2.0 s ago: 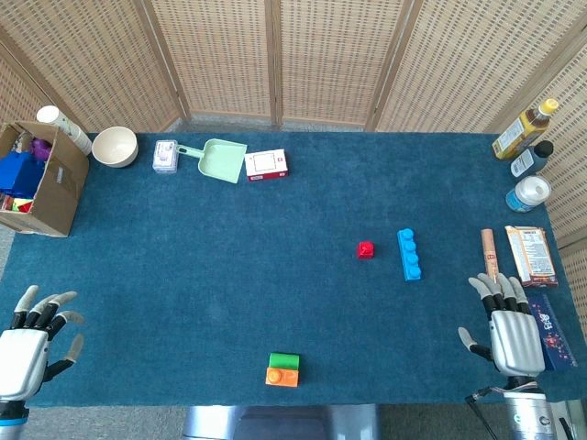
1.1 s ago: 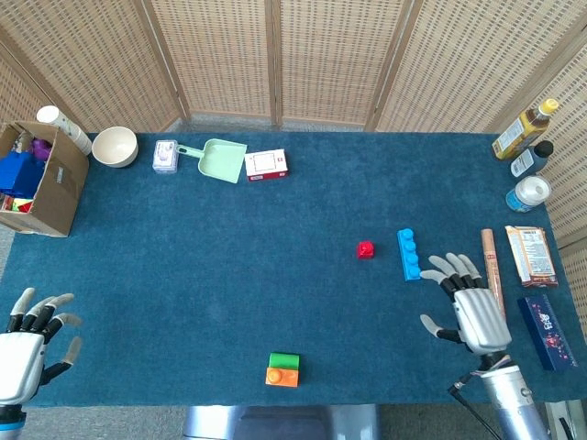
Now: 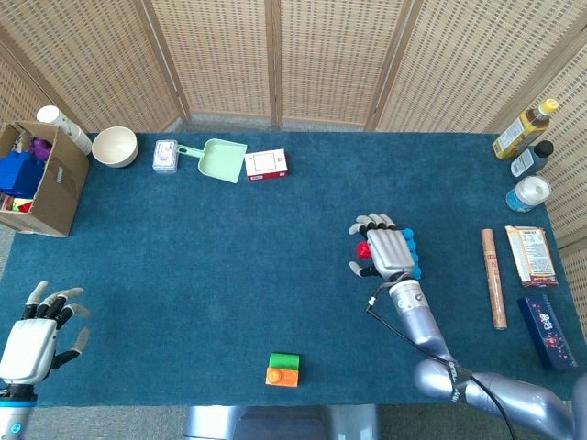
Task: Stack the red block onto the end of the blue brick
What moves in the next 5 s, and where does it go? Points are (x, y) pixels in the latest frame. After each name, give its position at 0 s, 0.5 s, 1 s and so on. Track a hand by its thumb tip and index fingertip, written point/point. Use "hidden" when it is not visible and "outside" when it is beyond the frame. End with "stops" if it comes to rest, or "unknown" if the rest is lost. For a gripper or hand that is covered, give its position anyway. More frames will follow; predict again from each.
small red block: (365, 250) (365, 250) (365, 250) (365, 250) (365, 249) (363, 247) (367, 247) (384, 260) (401, 268) (410, 270) (415, 269)
right robot hand: (350, 263)/(349, 232) (356, 260)/(355, 231) (362, 262)/(360, 236) (364, 261)/(361, 237) (361, 257)/(360, 241) (360, 256)/(359, 239) (363, 255)/(362, 238) (382, 269)/(379, 252) (399, 277)/(395, 260) (408, 278)/(404, 262) (412, 278)/(408, 261)

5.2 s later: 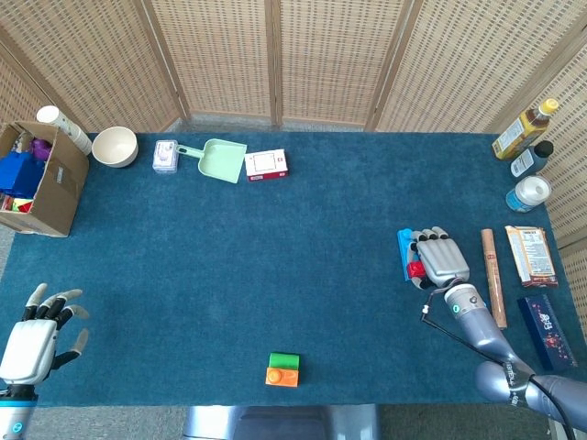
right robot hand: (414, 278)/(410, 260) (415, 277)/(411, 260) (417, 277)/(413, 261) (417, 278)/(414, 262) (415, 280)/(414, 263) (418, 278)/(417, 262) (420, 279)/(418, 262) stops

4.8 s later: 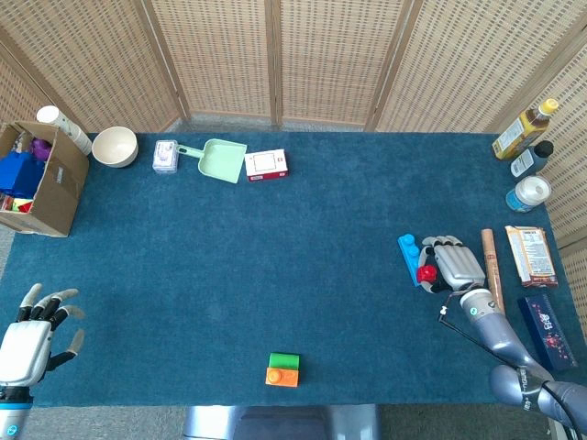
right robot hand: (423, 281)/(421, 265) (424, 281)/(422, 265) (415, 282)/(413, 252) (392, 278)/(397, 240) (365, 276)/(375, 232) (357, 276)/(368, 232) (362, 279)/(374, 236) (366, 280)/(378, 237) (367, 277)/(381, 236) (367, 276)/(381, 236) (368, 272)/(382, 228)

